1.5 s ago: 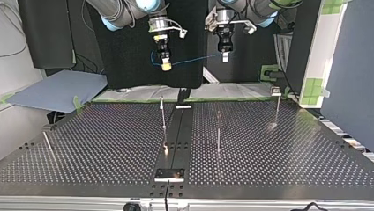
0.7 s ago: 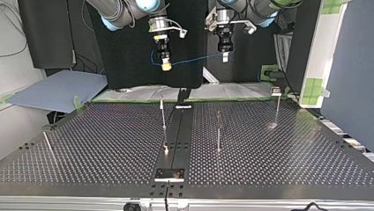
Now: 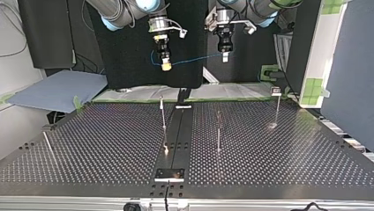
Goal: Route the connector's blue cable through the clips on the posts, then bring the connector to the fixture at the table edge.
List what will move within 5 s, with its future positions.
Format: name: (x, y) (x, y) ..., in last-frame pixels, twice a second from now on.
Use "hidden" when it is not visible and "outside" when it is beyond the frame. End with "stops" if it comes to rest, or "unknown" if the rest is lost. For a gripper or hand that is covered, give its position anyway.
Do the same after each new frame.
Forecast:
blue cable with connector: (189, 61) (189, 61) (189, 61) (189, 61) (189, 61) (189, 61) (185, 59) (184, 63) (186, 74) (187, 84) (188, 93)
robot's left gripper: (225, 61) (225, 61) (225, 61) (225, 61) (225, 61) (224, 61) (221, 60) (223, 59) (228, 70) (235, 84) (235, 98)
robot's right gripper: (167, 67) (167, 67) (167, 67) (167, 67) (167, 67) (167, 67) (161, 64) (161, 67) (162, 80) (156, 91) (155, 98)

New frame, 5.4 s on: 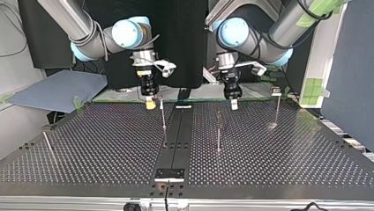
blue cable with connector: (187, 100) (188, 105) (191, 106) (192, 104) (193, 105) (193, 108) (193, 111) (190, 116) stops
robot's left gripper: (235, 109) (235, 116) (240, 123) (240, 120) (244, 121) (241, 124) (246, 131) (246, 136) (242, 134) (240, 131) (244, 126)
robot's right gripper: (153, 104) (153, 107) (154, 107) (156, 106) (156, 106) (155, 108) (151, 112) (144, 118) stops

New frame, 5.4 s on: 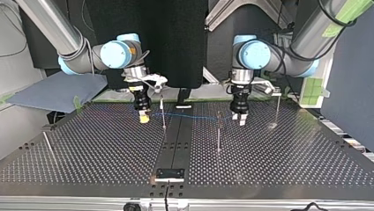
robot's left gripper: (239, 121) (229, 110) (223, 108) (227, 107) (227, 107) (218, 107) (204, 108) (191, 106) (196, 111) (202, 117) (207, 119)

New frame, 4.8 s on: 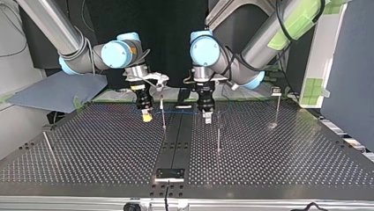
blue cable with connector: (190, 113) (190, 113) (190, 113) (190, 108) (190, 101) (190, 95) (191, 92) (191, 90) (190, 89) (189, 91) (188, 94)
robot's left gripper: (207, 119) (205, 119) (206, 119) (204, 118) (195, 107) (193, 100) (190, 95) (187, 91) (186, 89) (186, 91) (183, 93)
robot's right gripper: (149, 116) (149, 115) (149, 115) (149, 115) (144, 106) (142, 98) (142, 95) (143, 92) (137, 92) (134, 95) (129, 97)

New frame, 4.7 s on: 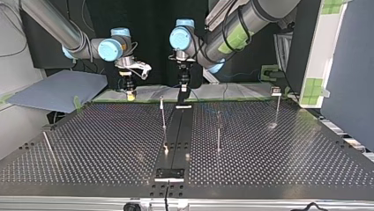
blue cable with connector: (189, 92) (187, 96) (186, 99) (186, 101) (186, 104) (186, 105) (186, 106) (186, 108) (186, 111) stops
robot's left gripper: (184, 90) (183, 94) (183, 99) (183, 102) (184, 105) (184, 109) (183, 107) (184, 110) (183, 119) (180, 117) (175, 111)
robot's right gripper: (132, 96) (127, 98) (123, 100) (119, 101) (118, 101) (116, 103) (115, 104) (114, 105) (110, 108) stops

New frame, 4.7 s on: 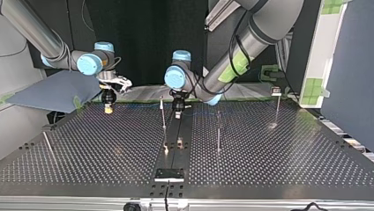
robot's left gripper: (178, 116) (173, 107) (172, 102) (168, 99) (168, 96) (167, 96) (165, 95) (161, 87) (155, 74) (160, 70) (169, 75)

